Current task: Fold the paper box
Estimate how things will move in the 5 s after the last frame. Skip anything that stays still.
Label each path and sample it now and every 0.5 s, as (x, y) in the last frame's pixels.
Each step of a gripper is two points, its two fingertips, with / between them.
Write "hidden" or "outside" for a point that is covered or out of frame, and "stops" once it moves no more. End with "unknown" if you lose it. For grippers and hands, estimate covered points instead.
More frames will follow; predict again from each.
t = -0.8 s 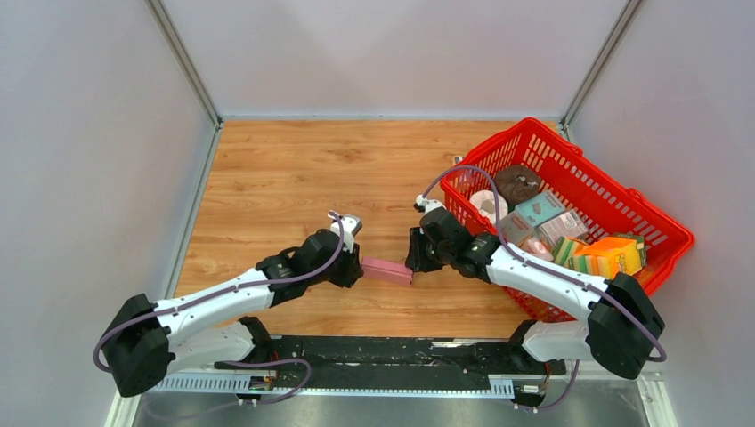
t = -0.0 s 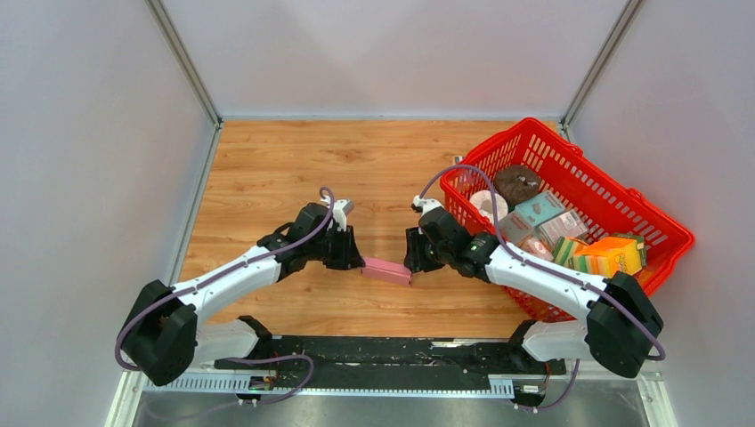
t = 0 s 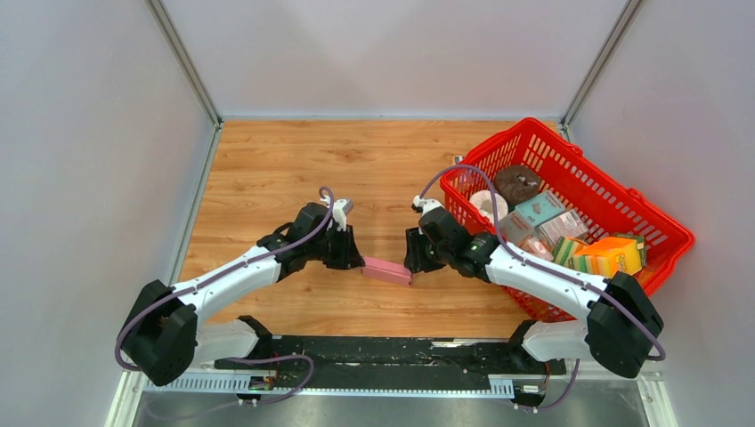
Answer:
pink paper box: (387, 271) (388, 270) (384, 272) (378, 277) (376, 278) (375, 278) (370, 274) (364, 267) (367, 265) (364, 266) (353, 263)
robot's left gripper: (362, 263)/(364, 263) (364, 262)/(364, 262) (364, 262)/(364, 262) (351, 274)/(351, 274) (335, 273)/(344, 275) (343, 284)/(348, 284) (327, 273)/(335, 273) (313, 270)/(325, 270) (365, 255)/(377, 259) (380, 263)/(391, 269) (366, 260)/(374, 263)
robot's right gripper: (405, 265)/(417, 261) (409, 271)/(419, 267) (411, 278)/(421, 275) (402, 273)/(419, 267) (385, 295)/(409, 273) (377, 289)/(400, 266) (368, 288)/(387, 261) (360, 271)/(382, 244) (434, 238)/(471, 223) (446, 240)/(482, 225) (440, 242)/(476, 225)

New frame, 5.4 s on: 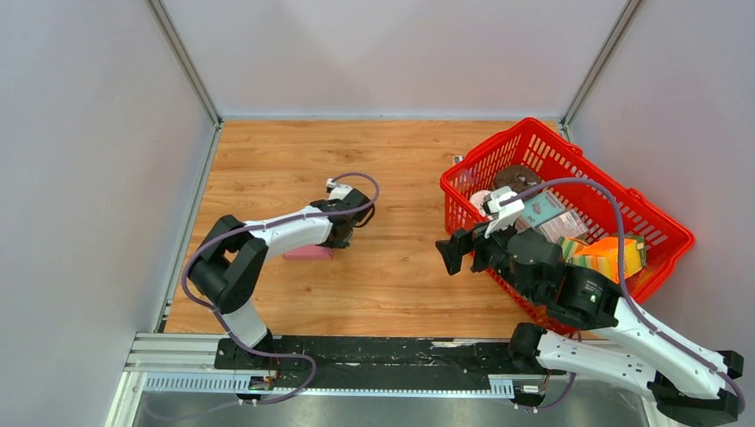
pink paper box: (308, 245) (292, 242) (290, 241) (288, 240) (270, 253) (252, 266) (250, 269) (245, 271) (239, 273) (232, 275) (229, 272)
robot's left gripper: (323, 241)/(331, 241) (304, 233)/(311, 231) (290, 230)/(296, 226) (344, 224)/(346, 223) (299, 227)/(299, 227) (258, 231)/(260, 229) (256, 261)/(275, 252) (247, 270)/(267, 261) (233, 277)/(248, 268) (258, 242)/(278, 231) (224, 130)/(252, 143)
robot's right gripper: (437, 243)/(472, 226) (435, 244)/(471, 227) (438, 244)/(473, 227) (437, 244)/(472, 227) (437, 244)/(472, 227) (430, 245)/(464, 227) (422, 246)/(456, 227) (422, 245)/(456, 226) (420, 246)/(453, 227) (416, 244)/(450, 226) (497, 155)/(546, 148)

